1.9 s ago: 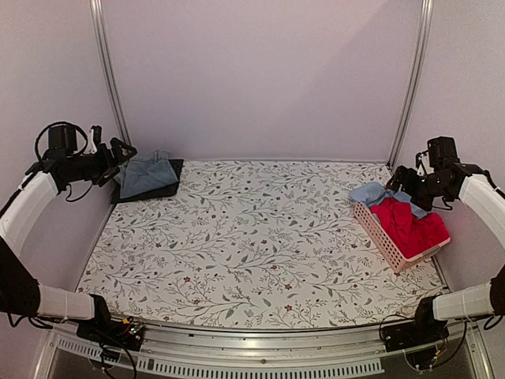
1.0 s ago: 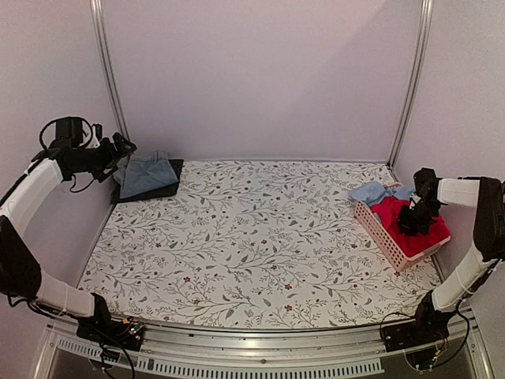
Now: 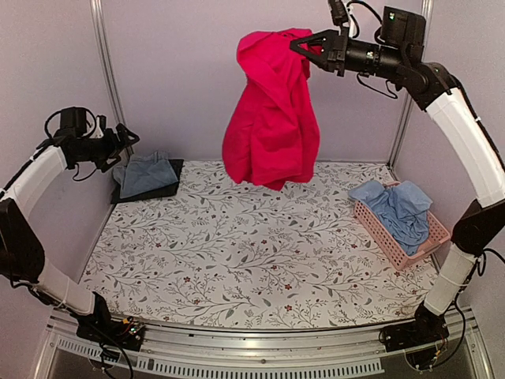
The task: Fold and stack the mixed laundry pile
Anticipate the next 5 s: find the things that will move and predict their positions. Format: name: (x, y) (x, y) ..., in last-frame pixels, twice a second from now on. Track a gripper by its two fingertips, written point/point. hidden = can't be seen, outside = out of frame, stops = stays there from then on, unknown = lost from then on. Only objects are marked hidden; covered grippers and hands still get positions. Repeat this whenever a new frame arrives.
red t-shirt: (272, 114) (251, 158) (229, 202) (207, 245) (207, 246) (207, 246) (215, 247) (223, 248) stops
robot's left gripper: (121, 157)/(139, 138) (136, 168)/(155, 153) (159, 246)/(178, 236) (173, 278)/(188, 270) (184, 234)/(195, 226) (163, 286)/(175, 276) (253, 230)/(254, 230) (243, 237)/(265, 240) (186, 232)/(200, 224) (206, 222)/(215, 217) (217, 219)/(217, 219)
robot's right gripper: (293, 46)/(293, 46) (327, 164)/(341, 174) (259, 250)/(275, 250) (258, 272)/(260, 272) (291, 239)/(300, 239) (271, 223)/(284, 223) (306, 217)/(320, 221) (321, 214)/(334, 217) (254, 223)/(266, 220) (255, 225)/(267, 222) (261, 221)/(273, 219)

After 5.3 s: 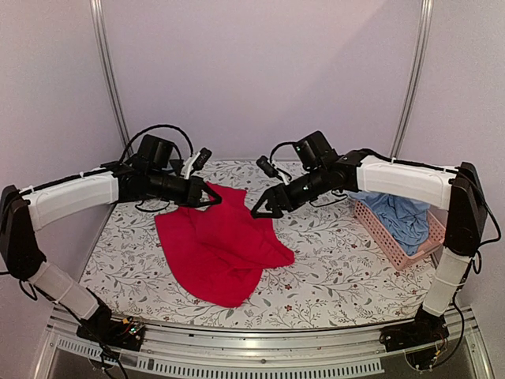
red t-shirt: (223, 245) (221, 243) (230, 238) (246, 234) (249, 236) (249, 236) (246, 213) (246, 148) (272, 124) (262, 137) (263, 168)
robot's left gripper: (221, 201)/(221, 201) (221, 187)/(221, 187) (179, 158)/(193, 151) (158, 217)/(174, 211) (152, 243)/(163, 233) (155, 258)/(164, 250) (161, 230)/(161, 229) (127, 67)/(127, 67) (118, 47)/(118, 47) (109, 32)/(109, 32) (165, 58)/(165, 58)
robot's right gripper: (253, 214)/(266, 209) (227, 219)/(230, 208) (259, 187)/(259, 187) (322, 174)/(322, 174) (321, 173)/(322, 173) (319, 171)/(319, 171) (320, 156)/(320, 156) (348, 40)/(348, 40) (367, 20)/(367, 20) (406, 3)/(406, 3) (361, 50)/(361, 50)

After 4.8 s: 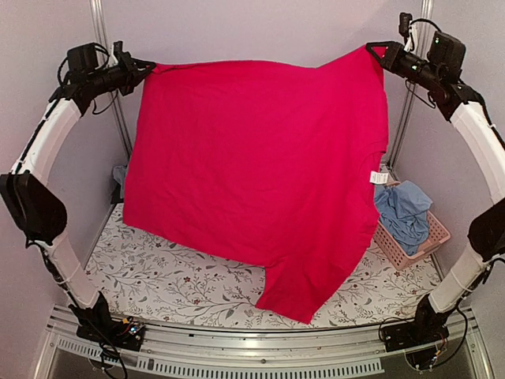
red t-shirt: (262, 171) (266, 164) (269, 157) (268, 200) (260, 220) (260, 232) (262, 224) (263, 221) (263, 220) (261, 219) (252, 219)
robot's left gripper: (153, 65)/(153, 65) (154, 38)/(154, 38) (175, 133)/(175, 133) (168, 216)/(168, 216) (156, 255)/(156, 255) (147, 265)/(147, 265) (154, 237)/(154, 237) (162, 235)/(162, 235) (159, 228)/(167, 221) (160, 239)/(172, 230) (145, 244)/(150, 237)
robot's right gripper: (368, 45)/(368, 45) (378, 22)/(378, 23) (341, 112)/(341, 113) (342, 188)/(342, 188) (351, 232)/(351, 232) (349, 267)/(349, 267) (337, 233)/(338, 233) (341, 222)/(341, 222) (337, 205)/(346, 208) (332, 231)/(346, 236) (306, 238)/(319, 242)

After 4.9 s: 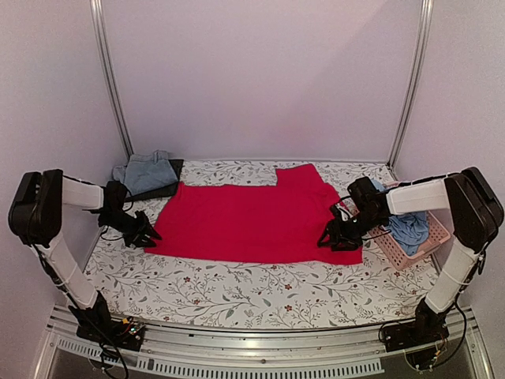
red t-shirt: (256, 219) (243, 218) (243, 218) (243, 218) (245, 219) stops
robot's left gripper: (155, 245)/(160, 239) (130, 238)/(139, 226) (129, 248)/(139, 237) (128, 247)/(138, 237) (128, 247)/(139, 236) (133, 244)/(142, 236) (141, 231)/(148, 226) (145, 216)/(152, 211) (140, 236)/(149, 231) (137, 239)/(146, 233) (143, 237)/(150, 232)
robot's right gripper: (318, 245)/(331, 249) (315, 234)/(327, 238) (318, 239)/(332, 243) (323, 235)/(336, 238) (326, 247)/(335, 249) (335, 253)/(345, 256) (342, 247)/(353, 250) (336, 241)/(346, 244) (335, 246)/(343, 248) (339, 251)/(339, 251) (339, 251)/(339, 251)

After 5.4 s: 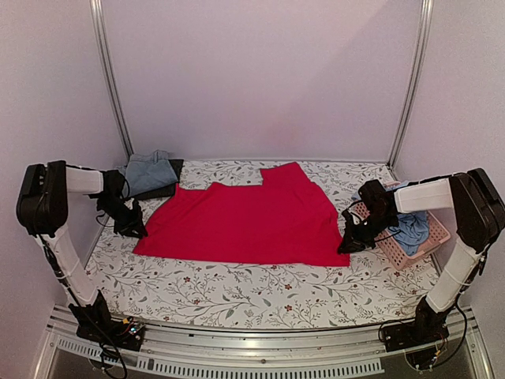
robot's left gripper: (144, 236)/(147, 234) (142, 234)/(142, 234) (138, 245)/(138, 245) (134, 247)/(134, 247) (128, 238)/(144, 233) (172, 216)/(184, 216) (176, 216)/(189, 217) (174, 215)/(187, 216) (169, 216)/(182, 218) (162, 227)/(172, 229) (180, 240)/(188, 244)
robot's right gripper: (339, 251)/(339, 251) (340, 248)/(341, 248) (346, 257)/(347, 257) (347, 255)/(347, 255) (339, 244)/(351, 247) (321, 218)/(333, 219) (319, 222)/(332, 221) (321, 212)/(321, 212) (318, 201)/(324, 201) (307, 213)/(318, 213) (304, 248)/(313, 249)

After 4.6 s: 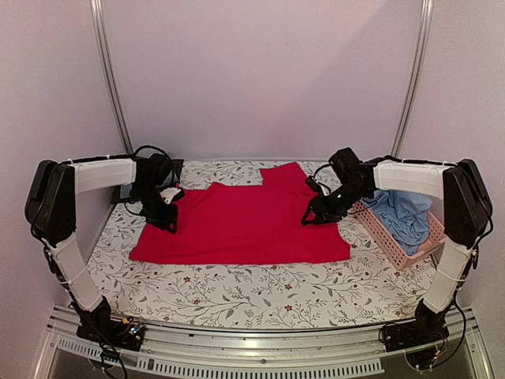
red t-shirt: (246, 221) (246, 221) (246, 221) (246, 221) (246, 220) (246, 220) (246, 220) (246, 221) (248, 224) (248, 226) (248, 234)
robot's left gripper: (166, 229)/(175, 232) (180, 241)/(188, 245) (175, 241)/(185, 248) (179, 242)/(182, 243) (173, 236)/(173, 236) (177, 232)/(181, 234) (183, 239)/(183, 239) (173, 229)/(176, 230) (144, 209)/(161, 204) (152, 237)/(168, 223) (141, 265)/(158, 246)
robot's right gripper: (303, 222)/(313, 222) (305, 251)/(314, 252) (306, 258)/(315, 259) (306, 258)/(315, 259) (306, 259)/(315, 260) (307, 260)/(315, 261) (307, 260)/(316, 261) (307, 260)/(316, 261) (312, 266)/(320, 267) (306, 253)/(316, 254) (310, 269)/(319, 269)

